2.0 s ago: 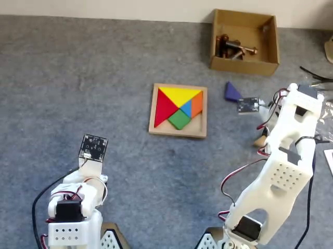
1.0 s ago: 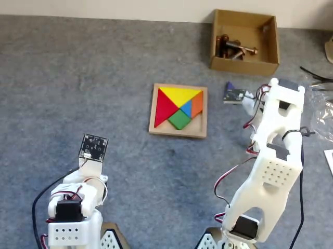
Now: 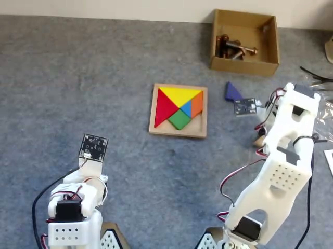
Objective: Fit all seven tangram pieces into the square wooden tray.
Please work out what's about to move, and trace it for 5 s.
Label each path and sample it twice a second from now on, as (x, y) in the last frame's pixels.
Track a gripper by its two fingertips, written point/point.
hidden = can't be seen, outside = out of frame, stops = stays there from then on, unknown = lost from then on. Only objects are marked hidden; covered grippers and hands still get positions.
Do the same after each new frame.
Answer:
small tan triangle: (262, 142) (262, 141) (262, 141) (262, 140) (259, 142) (255, 145) (248, 145) (233, 134) hidden hidden hidden
right gripper: (265, 148)/(262, 133) (265, 147)/(262, 133) (265, 146)/(262, 134) (265, 145)/(262, 134) (262, 147)/(260, 136) (257, 150)/(256, 139) (249, 149)/(249, 139) (228, 138)/(228, 127) (204, 132)/(204, 121) (188, 127)/(188, 117) (179, 124)/(178, 113)

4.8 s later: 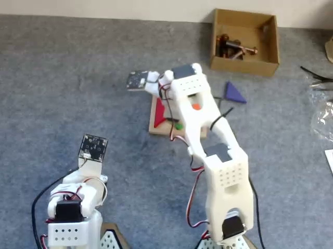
right gripper: (183, 122)/(183, 112) (173, 127)/(172, 116) (171, 127)/(169, 117) (169, 128)/(167, 118) (168, 128)/(166, 118) (168, 129)/(165, 118) (168, 128)/(165, 116) (170, 122)/(170, 109) (183, 110)/(188, 98) (207, 105)/(215, 94) (231, 100)/(241, 90)

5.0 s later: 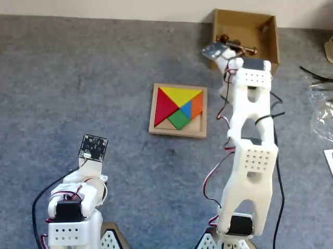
purple triangle: hidden hidden hidden hidden hidden (217, 96) (213, 96) (204, 111) (196, 126) (194, 129) (191, 125)
right gripper: (231, 100)/(241, 90) (229, 99)/(240, 89) (229, 99)/(239, 89) (227, 100)/(235, 90) (222, 101)/(228, 90) (217, 102)/(220, 90) (213, 102)/(215, 90) (206, 118)/(204, 105) (200, 131)/(194, 120) (198, 134)/(191, 124) (196, 130)/(189, 119)

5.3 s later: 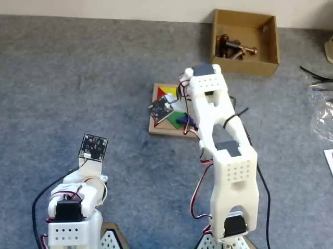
right gripper: (195, 127)/(188, 115) (196, 128)/(188, 113) (198, 122)/(193, 106) (199, 108)/(198, 93) (209, 82)/(216, 69) (230, 63)/(244, 54) (240, 68)/(255, 59) (239, 89)/(256, 81) (240, 126)/(254, 122) (243, 158)/(255, 155) (246, 168)/(257, 163)

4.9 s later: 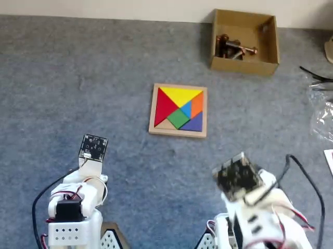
right gripper: (245, 172)/(256, 167) (252, 150)/(263, 145) (246, 145)/(256, 141) (231, 166)/(240, 162) (233, 169)/(242, 165) (236, 171)/(244, 167) (237, 172)/(245, 169) (234, 173)/(242, 170) (228, 175)/(235, 172) (224, 177)/(231, 174) (226, 177)/(232, 175)

